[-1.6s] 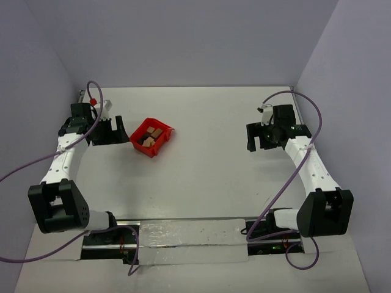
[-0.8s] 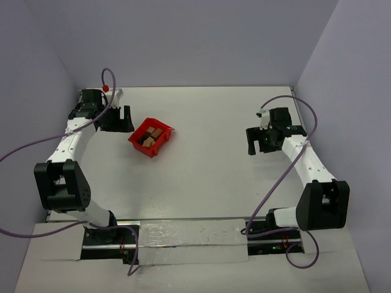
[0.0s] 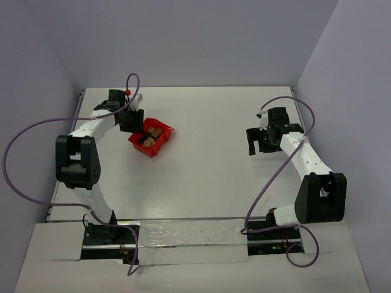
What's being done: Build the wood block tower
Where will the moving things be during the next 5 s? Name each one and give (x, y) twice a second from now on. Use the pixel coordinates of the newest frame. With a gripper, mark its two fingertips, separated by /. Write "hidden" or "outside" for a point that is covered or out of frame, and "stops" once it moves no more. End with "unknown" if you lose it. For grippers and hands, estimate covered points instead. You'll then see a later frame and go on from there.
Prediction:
red plastic bin: (151, 137) (152, 135) (154, 133) (157, 132) (161, 132) (170, 135) (180, 145) (181, 153) (173, 147) (154, 129) (137, 119)
long brown wood block: (157, 133) (157, 130) (157, 127) hidden hidden hidden hidden hidden hidden hidden (189, 151)
dark brown block: (145, 137) (146, 134) (148, 132) hidden hidden hidden (213, 153) stops
light wood cube: (147, 144) (150, 141) (153, 138) hidden hidden hidden hidden (176, 183) hidden (176, 183) (176, 183)
light wood cube: (150, 140) (151, 137) (154, 135) hidden hidden hidden hidden hidden hidden hidden (186, 168)
light wood cube: (150, 130) (150, 127) (150, 125) hidden hidden hidden hidden (200, 156) (200, 156) hidden (200, 156)
light wood cube: (153, 143) (156, 140) (159, 138) hidden hidden hidden hidden hidden hidden (197, 190) (197, 190)
robot's left gripper: (135, 131)/(144, 133) (140, 129)/(141, 129) (143, 126)/(144, 127) (152, 124)/(153, 126) (160, 127)/(161, 128) (174, 130)/(174, 131) (187, 145)/(187, 146) (192, 157)/(191, 157) (184, 146)/(183, 147) (164, 126)/(164, 127) (140, 112)/(141, 113)
robot's right gripper: (250, 153)/(270, 151) (250, 153)/(270, 151) (250, 153)/(270, 151) (250, 153)/(270, 151) (250, 153)/(269, 151) (254, 153)/(274, 152) (254, 155)/(274, 153) (256, 156)/(275, 154) stops

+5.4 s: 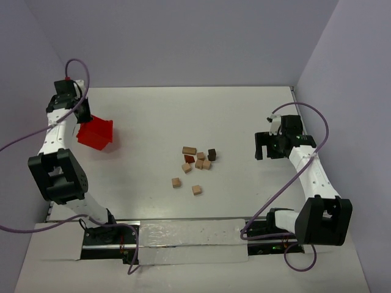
red plastic bin: (95, 132) (106, 115) (102, 106) stops
robot's left gripper: (89, 120)/(90, 120) (96, 109)/(97, 109) (92, 101)/(93, 101) (84, 101)/(94, 100) (81, 76)/(98, 77) (147, 127)/(157, 138) (170, 143)/(175, 153) (182, 141)/(184, 150) (187, 144)/(187, 153) (189, 147)/(189, 155) (189, 149)/(189, 153)
robot's right gripper: (256, 156)/(276, 155) (256, 155)/(275, 154) (257, 155)/(277, 154) (257, 155)/(277, 154) (258, 146)/(277, 142) (244, 154)/(261, 145) (243, 155)/(259, 146) (243, 154)/(259, 146) (244, 151)/(261, 142) stops

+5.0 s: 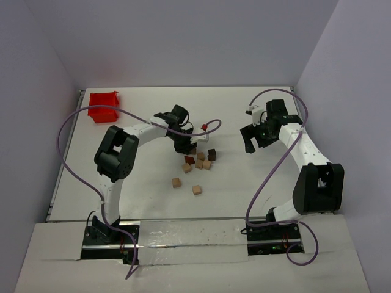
long brown wood block: (189, 151) (197, 145) (205, 162) (201, 157) (192, 145) (193, 163) (193, 170) (193, 158) (190, 145) (190, 149) (190, 149)
dark brown block: (212, 155) (212, 155) (215, 168) (215, 173) stops
red-brown triangular block: (189, 161) (189, 161) (189, 161) (189, 161) (189, 161) (189, 174) (188, 180) stops
light wood cube: (186, 168) (186, 168) (186, 168) (186, 168) (186, 168) (185, 181) (185, 187) stops
light wood cube: (199, 164) (199, 164) (198, 172) (196, 173) (196, 173) (198, 178) stops
light wood cube: (207, 165) (207, 165) (211, 177) (211, 182) stops
light wood cube: (200, 156) (200, 156) (206, 170) (206, 175) stops
robot's left gripper: (189, 148)/(189, 154) (196, 144)/(196, 149) (207, 162)/(207, 167) (201, 157)/(201, 162) (191, 143)/(191, 148) (190, 164)/(190, 169) (192, 169)/(192, 174) (193, 151)/(193, 156) (189, 145)/(189, 150) (189, 147)/(189, 152) (190, 146)/(190, 154)

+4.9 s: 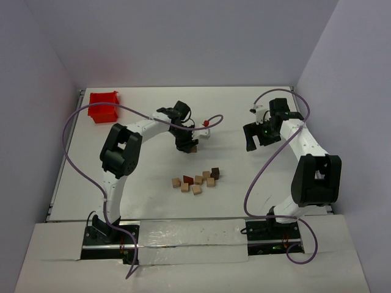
robot's left gripper: (190, 146)/(190, 153) (192, 137)/(192, 147) (173, 153)/(173, 163) (173, 173)/(174, 182) (176, 176)/(176, 184) (177, 178)/(177, 185) (180, 180)/(180, 186) (180, 183)/(179, 193) (183, 184)/(182, 194) (185, 182)/(184, 193) (186, 185)/(185, 191)
robot's right gripper: (248, 150)/(264, 144) (245, 147)/(261, 141) (232, 152)/(243, 138) (235, 156)/(246, 142) (238, 155)/(250, 142) (238, 156)/(250, 143) (239, 159)/(251, 146) (240, 161)/(252, 148) stops

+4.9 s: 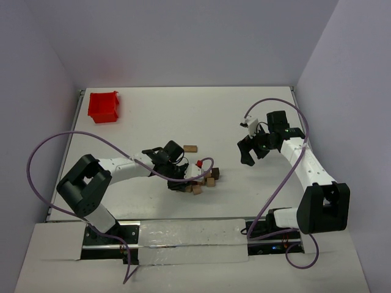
light wood cube: hidden hidden (168, 173) (171, 167) (175, 155) (180, 144) (184, 142) (188, 144) stops
light wood cube: (188, 188) (186, 185) (175, 173) (178, 166) (182, 155) (187, 144) (191, 142) (195, 144) stops
robot's left gripper: (186, 185)/(185, 191) (183, 182)/(183, 188) (172, 170)/(174, 176) (174, 166)/(175, 171) (181, 149)/(181, 155) (185, 142)/(185, 147) (189, 141)/(189, 146) (193, 142)/(193, 147) stops
robot's right gripper: (242, 161)/(254, 149) (242, 162)/(255, 150) (241, 162)/(254, 151) (240, 160)/(254, 149) (240, 160)/(253, 149) (245, 158)/(259, 149) (248, 156)/(262, 147) stops

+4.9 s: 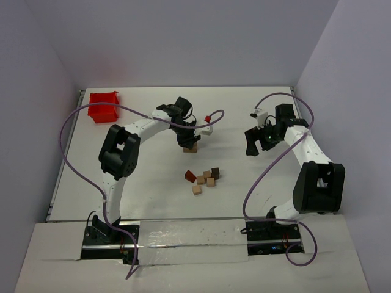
robot's left gripper: (192, 143)/(192, 149) (192, 143)/(192, 149) (192, 143)/(192, 149) (191, 141)/(191, 155) (187, 127)/(190, 144) (183, 134)/(185, 148) (197, 163)/(198, 176) (201, 165)/(202, 179) (204, 170)/(204, 184) (206, 169)/(205, 182) (206, 170)/(206, 180)
robot's right gripper: (247, 153)/(261, 145) (247, 153)/(261, 145) (247, 153)/(261, 145) (246, 153)/(260, 145) (246, 151)/(260, 143) (244, 151)/(257, 143) (248, 160)/(262, 152) (248, 160)/(263, 152) (250, 161)/(264, 153) (252, 163)/(266, 156) (253, 164)/(267, 156)

